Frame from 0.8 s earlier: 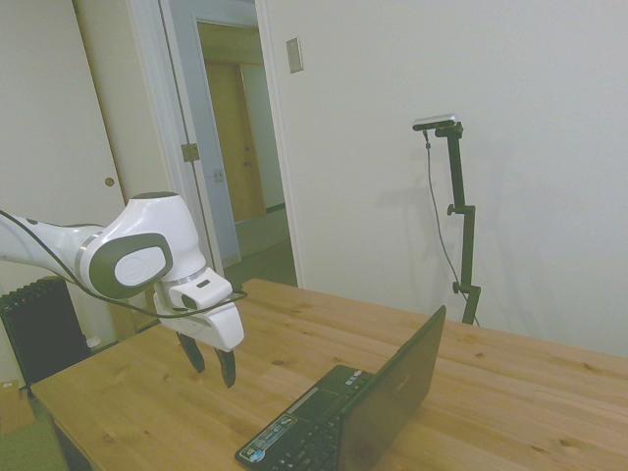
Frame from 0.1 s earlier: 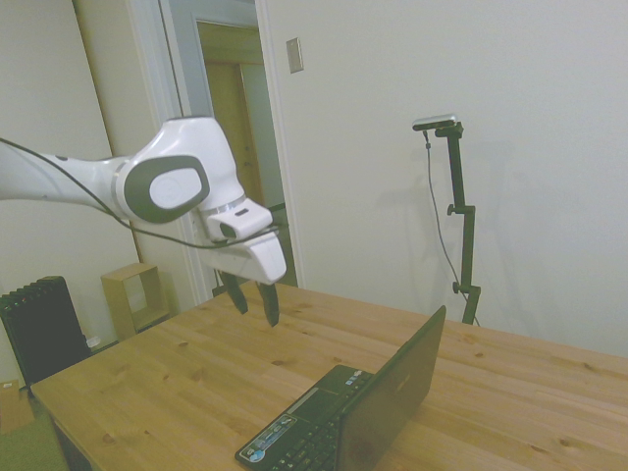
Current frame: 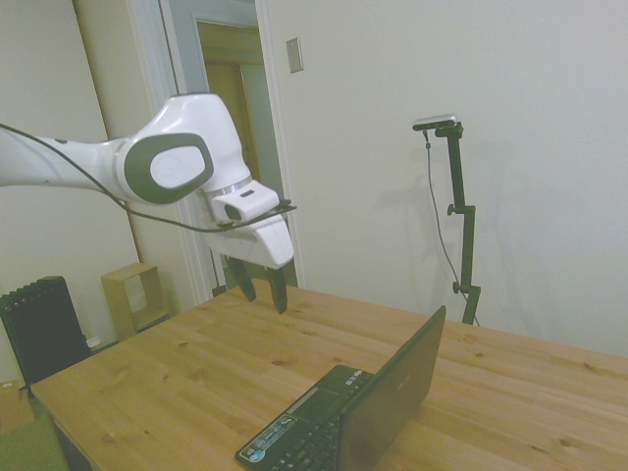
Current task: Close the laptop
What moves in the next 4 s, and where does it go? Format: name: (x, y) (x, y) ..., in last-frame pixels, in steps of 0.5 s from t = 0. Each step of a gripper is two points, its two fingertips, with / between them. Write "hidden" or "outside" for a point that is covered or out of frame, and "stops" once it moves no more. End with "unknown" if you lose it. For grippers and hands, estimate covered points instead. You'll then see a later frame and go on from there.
black laptop: (349, 416) (349, 416) (349, 416) (349, 416) (349, 416) (349, 416) (344, 411) (334, 412) (328, 421)
robot gripper: (252, 300)/(282, 313) (324, 295)/(359, 316) (400, 366)/(452, 408) (434, 401)/(492, 450) (427, 396)/(466, 428) (421, 391)/(437, 403) (383, 374)/(390, 378) (334, 373)/(339, 377) (308, 393)/(313, 397)

